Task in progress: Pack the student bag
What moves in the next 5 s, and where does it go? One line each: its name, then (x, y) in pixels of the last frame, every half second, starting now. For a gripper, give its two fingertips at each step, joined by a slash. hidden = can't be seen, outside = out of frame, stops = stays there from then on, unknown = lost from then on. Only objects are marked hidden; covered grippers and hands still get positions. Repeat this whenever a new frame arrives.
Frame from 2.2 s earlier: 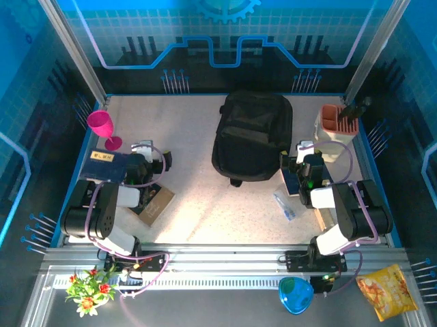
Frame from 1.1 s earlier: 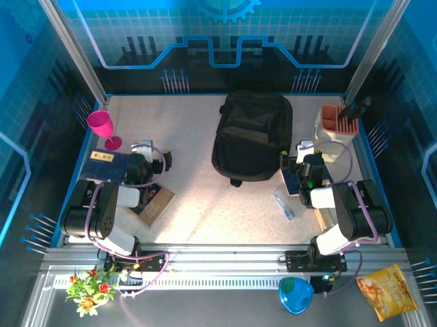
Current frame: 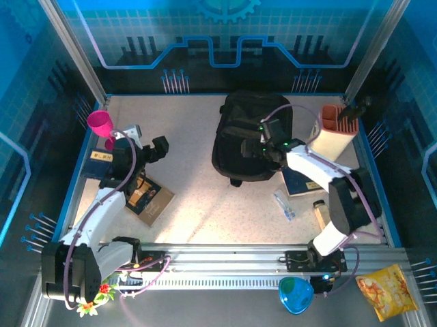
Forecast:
black backpack: (253, 137) (251, 138) (218, 142) stops
robot's left gripper: (140, 145)/(162, 139) (144, 148)/(166, 142) (149, 146)/(169, 140) (175, 145)/(192, 139) (207, 164)/(218, 158) (222, 168)/(229, 164) (225, 174)/(232, 170) (233, 171)/(238, 167) (234, 172)/(238, 169) (229, 172)/(236, 172) (232, 173)/(235, 174)
robot's right gripper: (247, 148)/(269, 149) (217, 155)/(237, 153) (180, 160)/(198, 156) (227, 141)/(245, 144) (243, 161)/(253, 165) (246, 168)/(250, 170) (243, 168)/(247, 170) stops

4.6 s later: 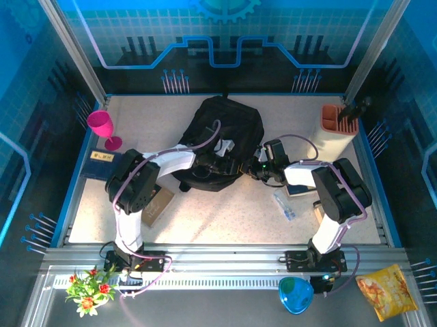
robot's left gripper: (230, 171)/(237, 172) (233, 173)/(234, 174) (233, 169)/(233, 170) (232, 170)/(232, 170) (218, 175)/(218, 175) (201, 178)/(202, 178) (202, 179)/(203, 179) (197, 180)/(197, 180) (196, 179)/(196, 179) (205, 179)/(205, 180) (205, 179)/(205, 179)
robot's right gripper: (241, 170)/(243, 171) (241, 168)/(245, 171) (241, 157)/(246, 161) (243, 159)/(244, 160) (243, 155)/(244, 156) (242, 151)/(248, 154) (229, 165)/(239, 175) (237, 170)/(237, 170) (250, 156)/(252, 158) (239, 158)/(252, 168) (227, 168)/(239, 179)

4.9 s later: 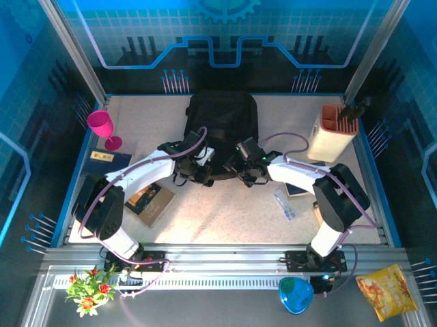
robot's left gripper: (205, 179)/(205, 179) (200, 178)/(200, 179) (193, 178)/(193, 178) (212, 177)/(212, 177) (218, 179)/(218, 179) (215, 180)/(215, 180) (208, 179)/(208, 179) (207, 174)/(207, 174) (211, 179)/(211, 179) (194, 186)/(194, 186) (212, 184)/(222, 186)
robot's right gripper: (229, 168)/(241, 179) (237, 172)/(241, 175) (244, 171)/(247, 173) (256, 161)/(260, 164) (240, 168)/(254, 180) (236, 172)/(241, 177) (238, 170)/(239, 171) (238, 170)/(239, 170) (241, 169)/(242, 170) stops

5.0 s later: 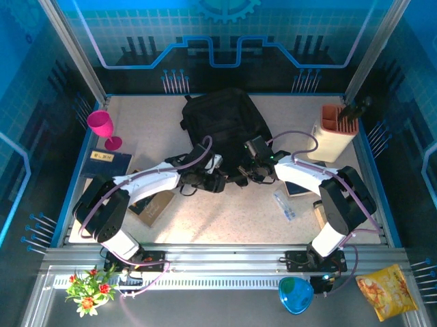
robot's left gripper: (212, 184)/(222, 186) (220, 180)/(227, 182) (221, 179)/(222, 179) (215, 181)/(215, 181) (214, 180)/(214, 180) (223, 181)/(224, 181) (215, 182)/(215, 182) (213, 180)/(214, 180) (218, 181)/(218, 181) (217, 182)/(217, 182) (215, 182)/(215, 182)
robot's right gripper: (244, 171)/(244, 171) (240, 169)/(241, 170) (240, 169)/(241, 169) (241, 171)/(241, 171) (241, 170)/(241, 170) (240, 170)/(240, 171) (242, 171)/(243, 171) (243, 171)/(243, 171) (236, 166)/(245, 176) (227, 167)/(235, 178) (229, 175)/(231, 178)

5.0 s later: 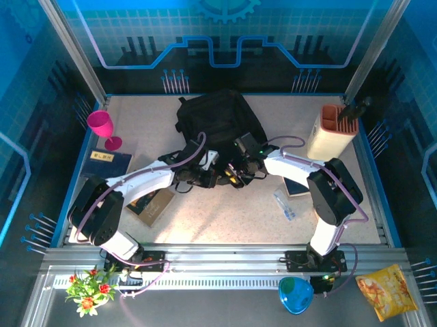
robot's left gripper: (215, 182)/(215, 182) (212, 181)/(212, 181) (214, 178)/(214, 178) (226, 177)/(227, 178) (227, 178)/(227, 178) (241, 183)/(241, 183) (220, 174)/(231, 173) (200, 177)/(211, 171) (205, 181)/(213, 176) stops
robot's right gripper: (229, 175)/(231, 178) (232, 173)/(232, 174) (233, 172)/(233, 173) (232, 171)/(236, 175) (252, 167)/(257, 173) (249, 172)/(250, 174) (249, 164)/(260, 171) (232, 182)/(246, 181) (235, 189)/(239, 189) (252, 183)/(252, 183) (239, 184)/(248, 184)

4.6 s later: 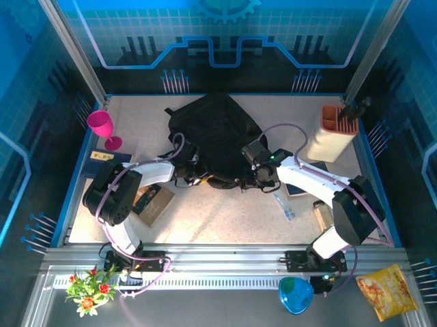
robot's left gripper: (207, 178)/(211, 175) (206, 178)/(211, 175) (206, 178)/(211, 175) (207, 176)/(212, 173) (200, 172)/(211, 168) (235, 182)/(247, 184) (235, 183)/(243, 185) (237, 182)/(240, 183) (237, 184)/(238, 184) (231, 186)/(231, 186) (215, 181)/(215, 181)
robot's right gripper: (253, 183)/(253, 183) (236, 187)/(245, 186) (243, 186)/(243, 185) (245, 185)/(246, 185) (244, 171)/(259, 174) (259, 159)/(272, 167) (260, 154)/(272, 163) (261, 154)/(272, 163) (258, 158)/(268, 167) (258, 162)/(260, 164) (259, 163)/(260, 164)

